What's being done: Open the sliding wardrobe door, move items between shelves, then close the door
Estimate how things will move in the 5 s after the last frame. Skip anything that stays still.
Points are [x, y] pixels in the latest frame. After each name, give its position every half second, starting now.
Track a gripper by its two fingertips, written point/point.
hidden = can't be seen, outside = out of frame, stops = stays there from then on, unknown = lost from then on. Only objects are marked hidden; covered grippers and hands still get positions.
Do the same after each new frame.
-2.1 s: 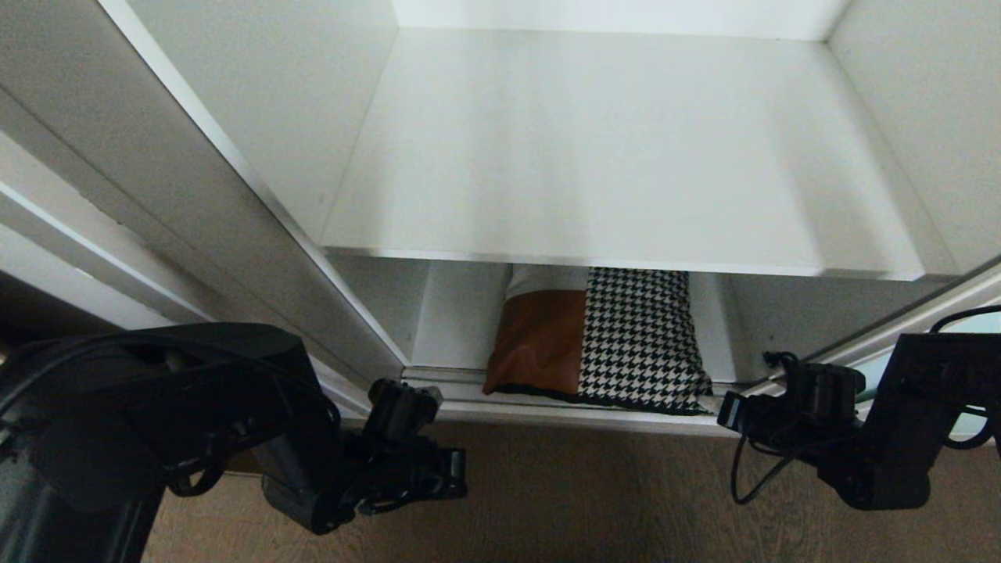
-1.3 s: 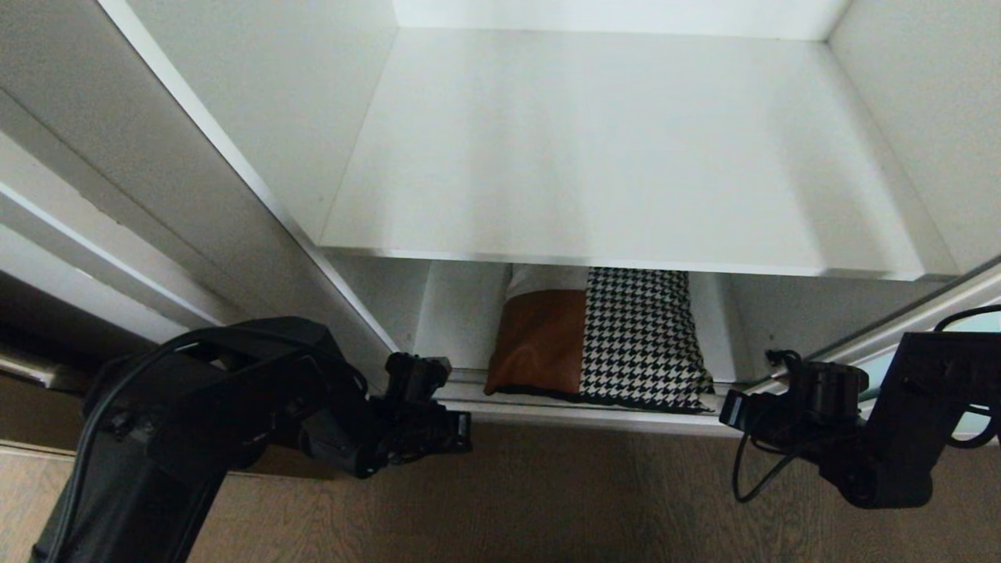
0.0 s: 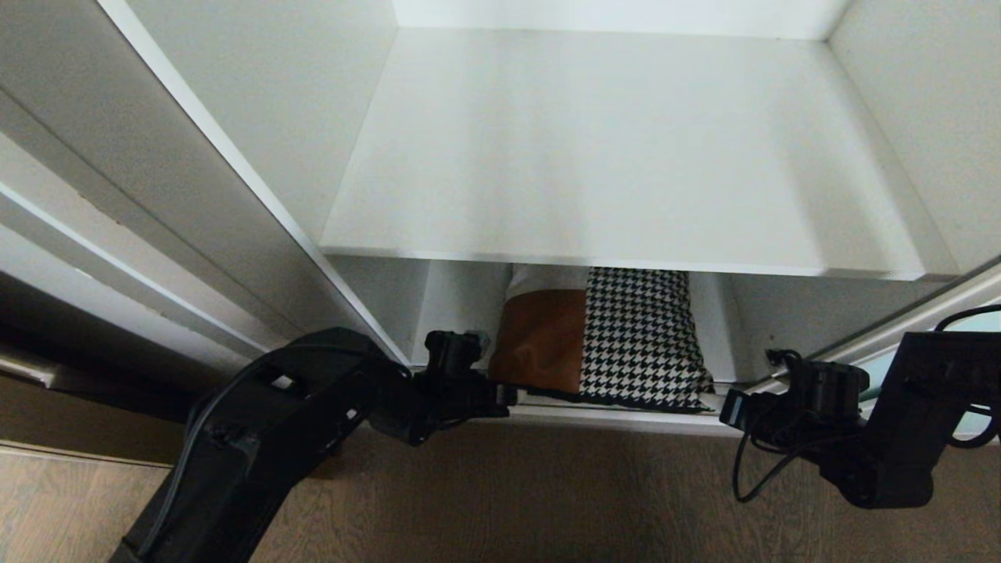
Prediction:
brown and houndstooth cushion: [597, 325] [597, 325] [597, 325] [597, 326] [595, 329] [594, 343] [598, 363] [603, 382] [620, 413] [627, 427] [624, 427]
robot's left gripper: [478, 387]/[522, 394] [490, 380]/[535, 389] [491, 373]/[536, 383] [499, 368]/[519, 371] [505, 371]/[506, 371] [506, 400]/[508, 401] [501, 390]/[503, 390] [500, 395]/[502, 395] [513, 404]/[514, 404] stops
robot's right gripper: [706, 406]/[707, 407] [706, 407]/[707, 407] [706, 407]/[707, 408] [706, 408]/[707, 408] [706, 409]/[708, 409] [712, 403]/[713, 403] [727, 396]/[729, 397] [734, 421]/[735, 422] [752, 435]/[753, 436] [768, 450]/[768, 450] [764, 453]/[765, 453]

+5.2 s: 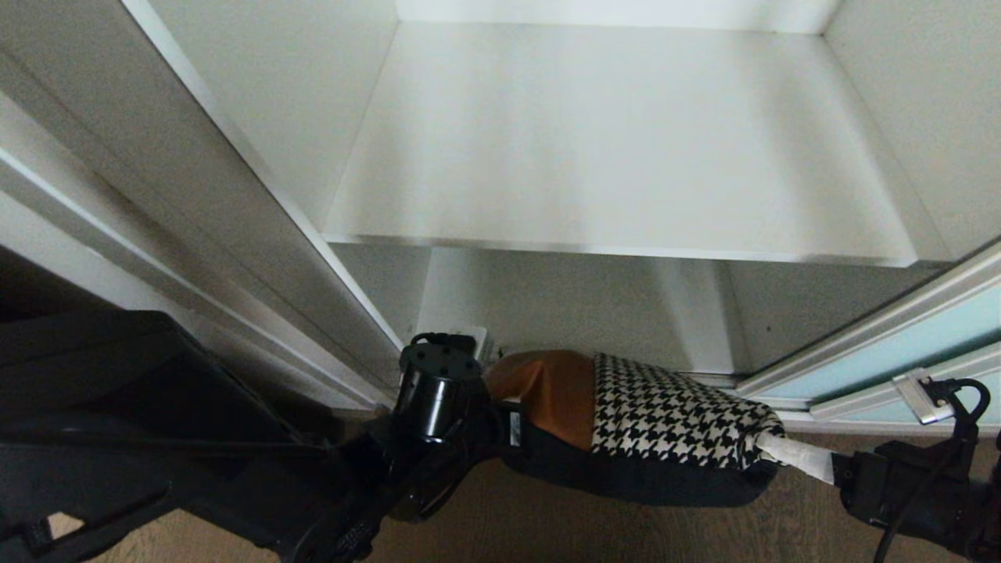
brown and houndstooth cushion: [623, 427] [623, 428] [624, 429] [624, 430] [622, 429] [622, 431] [623, 434] [623, 441] [624, 447] [626, 452] [626, 456]

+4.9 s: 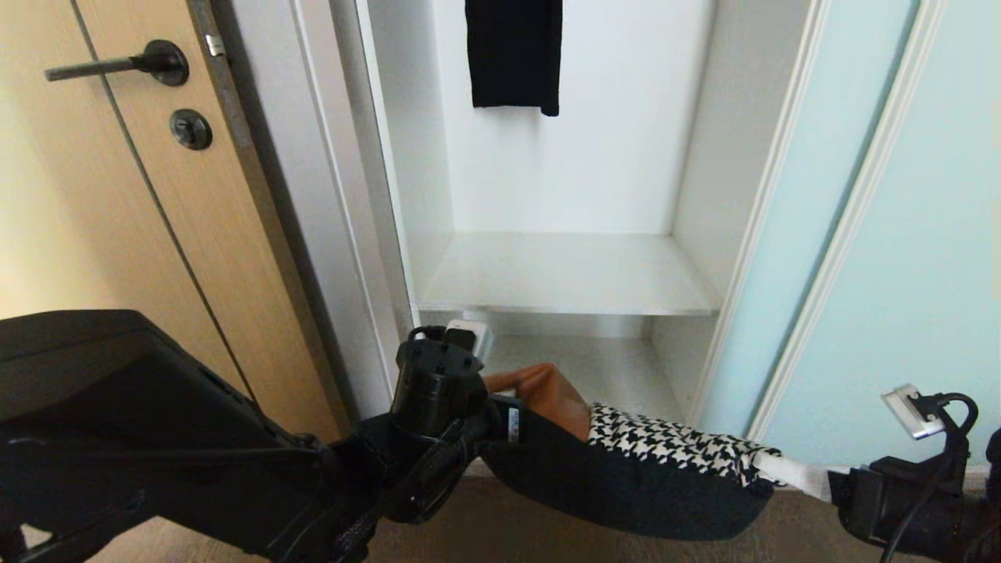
brown and houndstooth cushion: [626, 455] [626, 459] [626, 461] [630, 447] [635, 428] [632, 403] [634, 380] [638, 369] [637, 367] [637, 368] [639, 359]
robot's left gripper: [501, 388]/[503, 389] [503, 387]/[505, 388] [501, 387]/[503, 387] [501, 371]/[503, 371] [493, 371]/[495, 372] [497, 356]/[499, 356] [504, 332]/[506, 332] [501, 317]/[504, 318] [500, 312]/[502, 312] [497, 309]/[499, 309] [497, 303]/[499, 304]
robot's right gripper: [759, 465]/[759, 465] [759, 465]/[759, 465] [756, 467]/[757, 467] [769, 440]/[769, 440] [779, 383]/[780, 383] [764, 330]/[764, 330] [746, 297]/[746, 297] [745, 286]/[745, 287] [753, 283]/[753, 284] stops

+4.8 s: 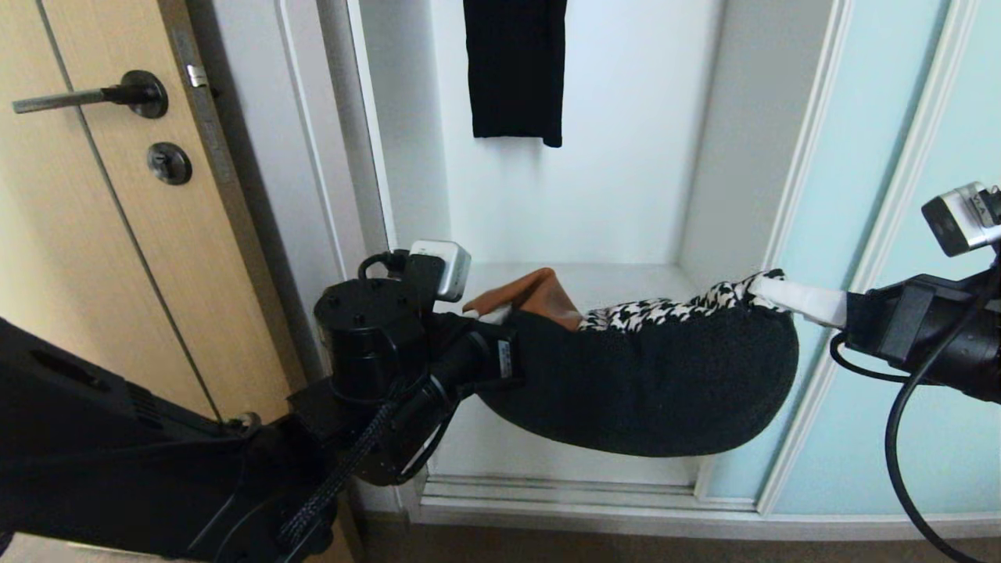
brown and houndstooth cushion: [637, 368] [642, 346] [635, 332] [608, 333] [580, 316] [562, 319] [557, 325] [553, 323] stops
robot's left gripper: [497, 306]/[499, 307] [496, 294]/[498, 294] [491, 289]/[493, 289] [473, 292]/[475, 292] [456, 287]/[458, 287] [450, 316]/[451, 316] [451, 350]/[452, 350] [448, 347]/[449, 347] [447, 344]/[449, 344] [438, 350]/[457, 349] [433, 355]/[474, 355]
robot's right gripper: [755, 287]/[755, 287] [761, 268]/[761, 268] [757, 233]/[757, 234] [727, 236]/[727, 237] [698, 236]/[698, 237] [677, 279]/[677, 280] [669, 305]/[670, 305] [662, 327]/[663, 328] stops

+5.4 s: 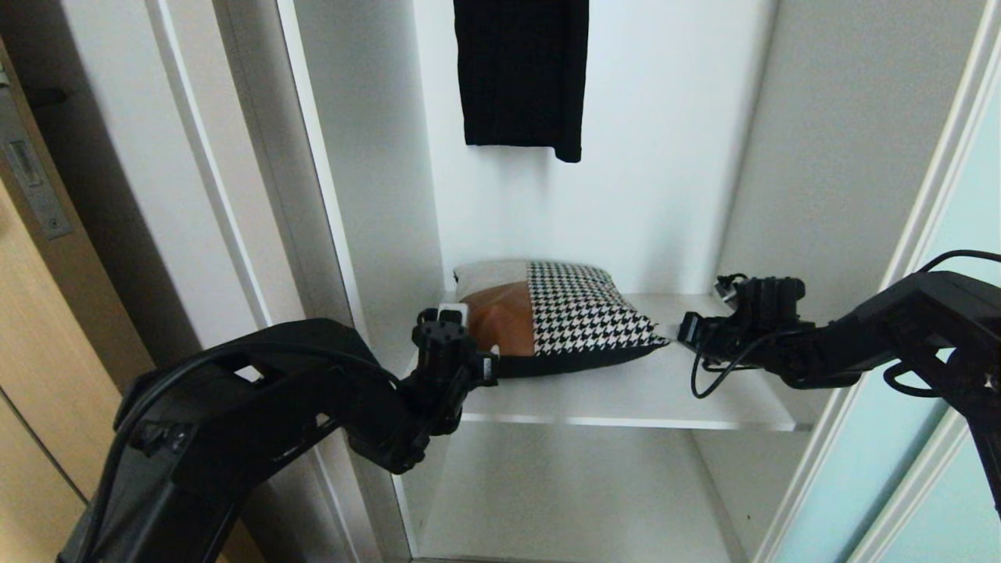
robot's left gripper: [435, 344]/[485, 346] [434, 326]/[493, 330] [416, 314]/[460, 315] [340, 324]/[341, 324] [164, 362]/[166, 362] outside outside outside outside outside outside
robot's right gripper: [659, 331]/[667, 337] [675, 324]/[699, 340] [704, 330]/[739, 349] [733, 361]/[775, 383] [779, 407]/[810, 423] [825, 437]/[826, 437] [848, 459]/[848, 460] [855, 466]/[856, 466] [872, 483]/[873, 484] [875, 481]/[876, 481] [884, 487]/[885, 487]

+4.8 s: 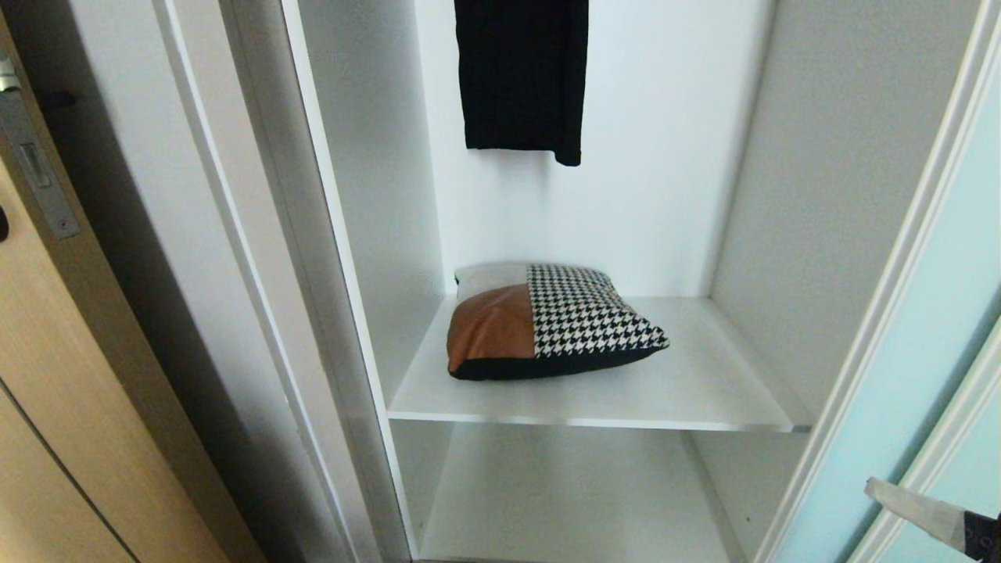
robot's right gripper: [876, 486]/[877, 486] [907, 514]/[908, 514] outside outside outside outside outside outside stops

